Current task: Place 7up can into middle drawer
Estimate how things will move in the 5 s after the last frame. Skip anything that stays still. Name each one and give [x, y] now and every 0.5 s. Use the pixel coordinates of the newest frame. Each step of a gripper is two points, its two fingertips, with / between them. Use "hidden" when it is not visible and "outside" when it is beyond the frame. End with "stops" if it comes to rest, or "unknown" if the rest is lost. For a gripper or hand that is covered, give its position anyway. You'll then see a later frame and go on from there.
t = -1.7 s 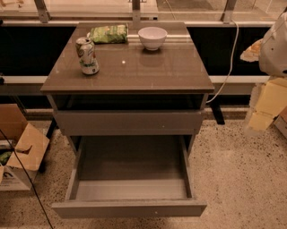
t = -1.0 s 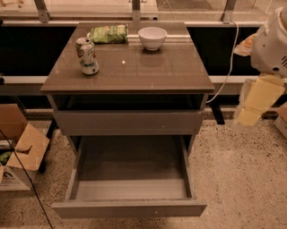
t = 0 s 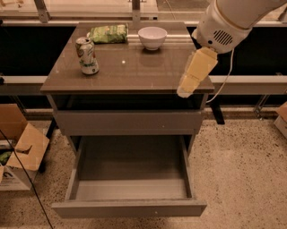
7up can: [87, 56] [87, 56] [87, 56] [87, 56] [87, 56] [87, 56] [87, 56] [87, 56] [87, 56] [91, 56] [96, 55]
robot gripper: [183, 95]/[182, 87] [176, 96]/[175, 87] [157, 89]/[157, 81] [132, 79]/[133, 70] [108, 69]/[110, 59] [93, 66]/[97, 53] [81, 61]/[86, 48] [74, 58]/[81, 45] [68, 55]/[76, 42] [75, 51]/[81, 40] [82, 48]/[87, 38]

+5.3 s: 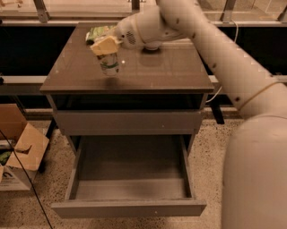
7up can: [107, 56] [127, 74] [143, 97] [145, 117] [143, 132] [143, 135] [143, 142] [144, 147] [145, 153] [145, 157] [140, 163]
robot gripper: [92, 49]/[97, 39] [112, 68]/[116, 55] [130, 93]/[134, 77] [132, 114]/[136, 97] [131, 130]/[136, 114] [131, 132]/[136, 116] [131, 140]/[136, 124] [133, 147]/[137, 130] [134, 153]/[139, 136] [134, 157]/[139, 141] [131, 163]/[135, 147]

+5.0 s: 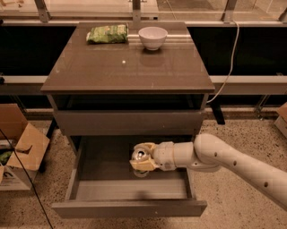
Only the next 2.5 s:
7up can: [140, 163] [138, 166] [135, 170] [134, 174] [133, 178] [137, 182]
robot gripper: [131, 163]/[135, 147] [129, 166]/[133, 151] [127, 169]/[131, 156] [125, 174]/[130, 160] [123, 179]/[129, 163] [124, 187]/[133, 158]

